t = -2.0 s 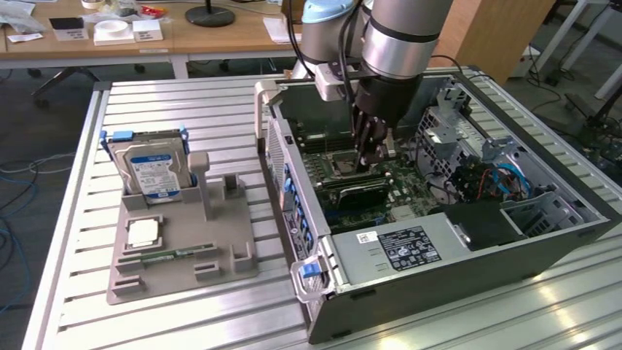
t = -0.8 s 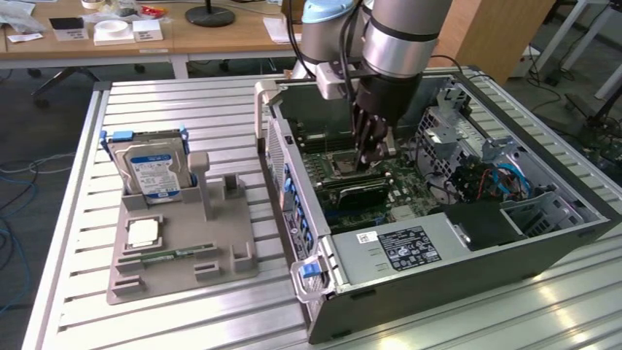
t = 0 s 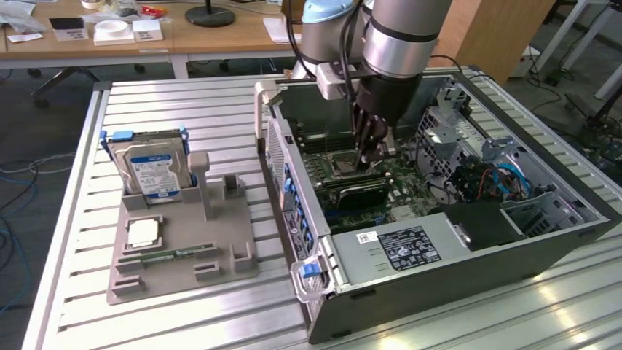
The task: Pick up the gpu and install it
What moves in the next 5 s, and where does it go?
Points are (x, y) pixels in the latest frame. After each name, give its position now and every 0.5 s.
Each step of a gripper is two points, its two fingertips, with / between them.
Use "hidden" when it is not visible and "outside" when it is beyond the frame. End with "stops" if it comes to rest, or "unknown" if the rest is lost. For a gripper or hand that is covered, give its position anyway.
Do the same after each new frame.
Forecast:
gripper: (360, 166)/(360, 166) (359, 170)/(359, 170) (358, 173)/(358, 173) (358, 173)/(358, 173) (357, 174)/(357, 174) (356, 176)/(356, 177) (355, 178)/(356, 178) stops

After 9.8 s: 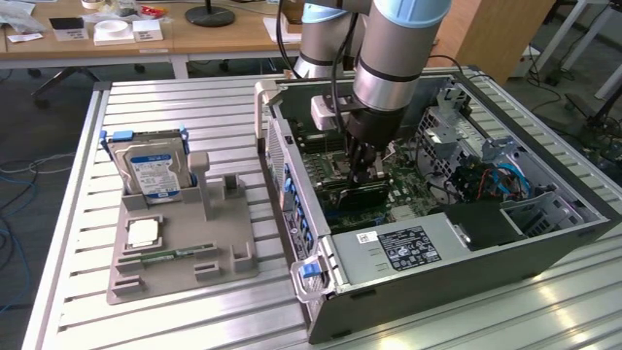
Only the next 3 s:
gripper: (353, 184)/(353, 184) (353, 184)/(353, 184) (353, 184)/(353, 184) (353, 183)/(353, 183) (354, 180)/(354, 180) (355, 176)/(355, 176) (356, 171)/(356, 171)

